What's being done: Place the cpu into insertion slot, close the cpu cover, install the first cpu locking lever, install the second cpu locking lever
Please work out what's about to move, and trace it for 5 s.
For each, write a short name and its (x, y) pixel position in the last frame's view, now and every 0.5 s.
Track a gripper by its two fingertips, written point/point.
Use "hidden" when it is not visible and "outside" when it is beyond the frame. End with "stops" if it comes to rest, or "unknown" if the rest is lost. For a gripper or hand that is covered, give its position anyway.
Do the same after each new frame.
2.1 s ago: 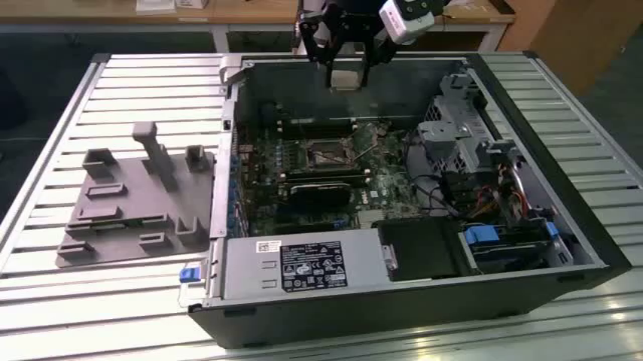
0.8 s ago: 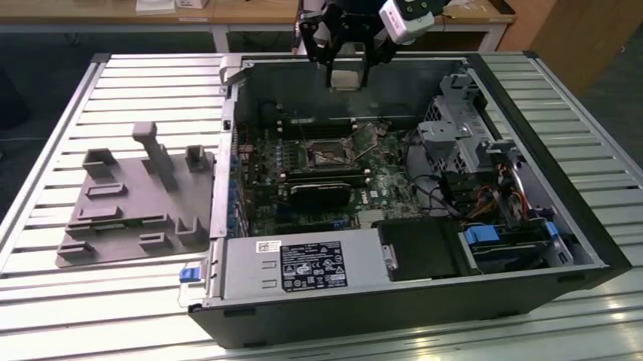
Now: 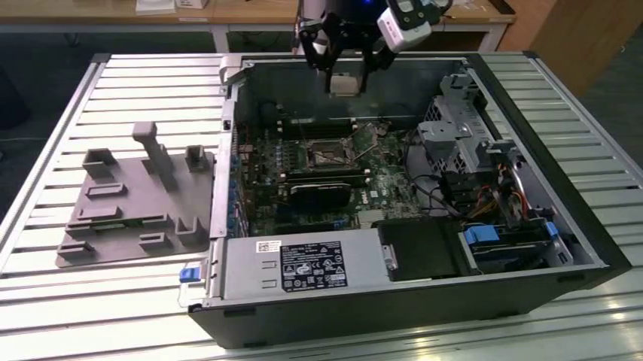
silver cpu chip: (344, 86) (344, 89) (344, 91) (344, 94) (344, 97) (344, 100) (344, 103) (344, 104) (344, 106) stops
gripper: (357, 97)/(329, 96) (357, 99)/(329, 99) (357, 103)/(329, 101) (357, 106)/(330, 103) (357, 110)/(331, 105) (358, 113)/(331, 106) (358, 115)/(332, 108) (358, 118)/(333, 109) (358, 120)/(334, 110) stops

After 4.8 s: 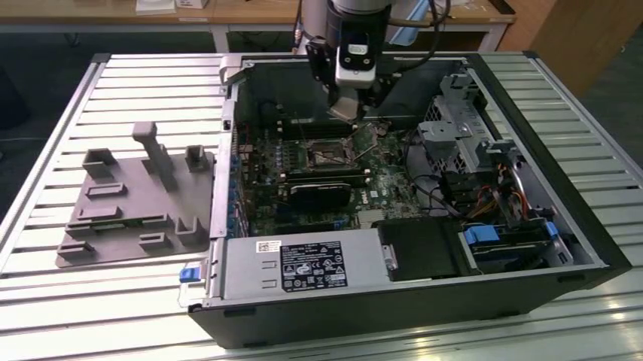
silver cpu chip: (345, 109) (345, 111) (345, 113) (345, 115) (345, 117) (344, 119) (343, 120) (342, 122) (341, 123) stops
gripper: (358, 123)/(335, 112) (358, 125)/(336, 113) (358, 127)/(337, 114) (357, 129)/(338, 115) (357, 132)/(339, 117) (356, 135)/(340, 119) (355, 137)/(341, 120) (352, 138)/(339, 121) (349, 139)/(337, 122) stops

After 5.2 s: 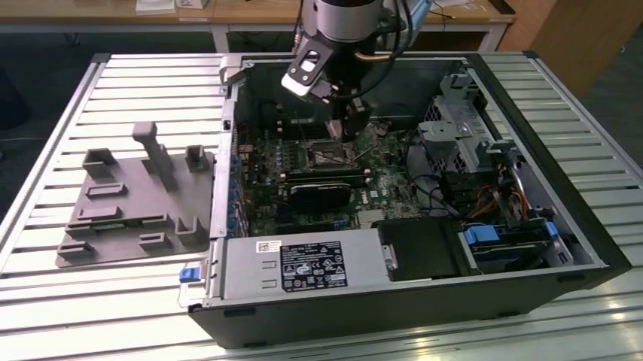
silver cpu chip: (340, 128) (338, 130) (338, 132) (337, 134) (336, 136) (335, 138) (333, 140) (333, 141) stops
gripper: (347, 145)/(339, 126) (345, 147)/(338, 128) (344, 149)/(338, 130) (343, 151)/(338, 132) (342, 153)/(337, 135) (340, 154)/(335, 136) (337, 155)/(333, 136) (336, 156)/(332, 138) stops

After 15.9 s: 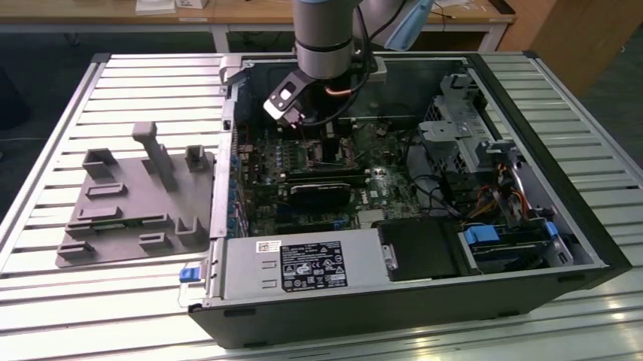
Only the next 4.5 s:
gripper: (329, 163)/(326, 143) (328, 159)/(327, 147) (328, 155)/(327, 151) (327, 153)/(327, 152) (328, 152)/(328, 152) (330, 152)/(330, 152) (331, 151)/(331, 150) (331, 147)/(331, 147) stops

